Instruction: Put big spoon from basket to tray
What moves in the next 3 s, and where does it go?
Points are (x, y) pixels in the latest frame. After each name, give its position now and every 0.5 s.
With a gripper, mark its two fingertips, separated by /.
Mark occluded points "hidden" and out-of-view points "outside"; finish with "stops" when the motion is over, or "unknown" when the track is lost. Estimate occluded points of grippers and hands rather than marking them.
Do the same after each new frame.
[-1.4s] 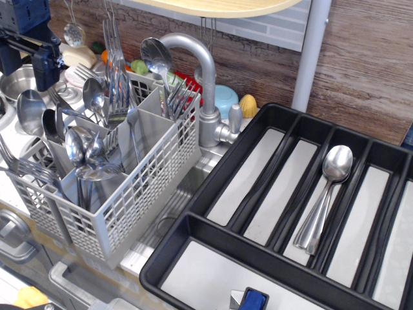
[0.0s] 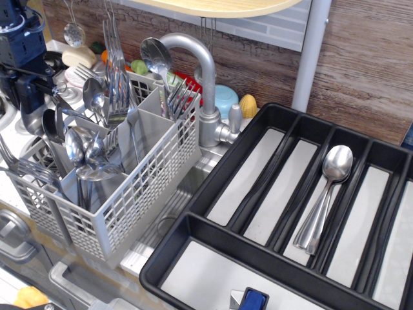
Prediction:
big steel spoon: (48, 146) (44, 110) (69, 57) (137, 64) (192, 85) (227, 125) (263, 165)
small shiny spoon: (78, 172) (78, 172) (96, 169) stops
black robot gripper: (21, 108)/(30, 113) (19, 61)/(28, 65) outside outside outside outside (221, 125)/(231, 125)

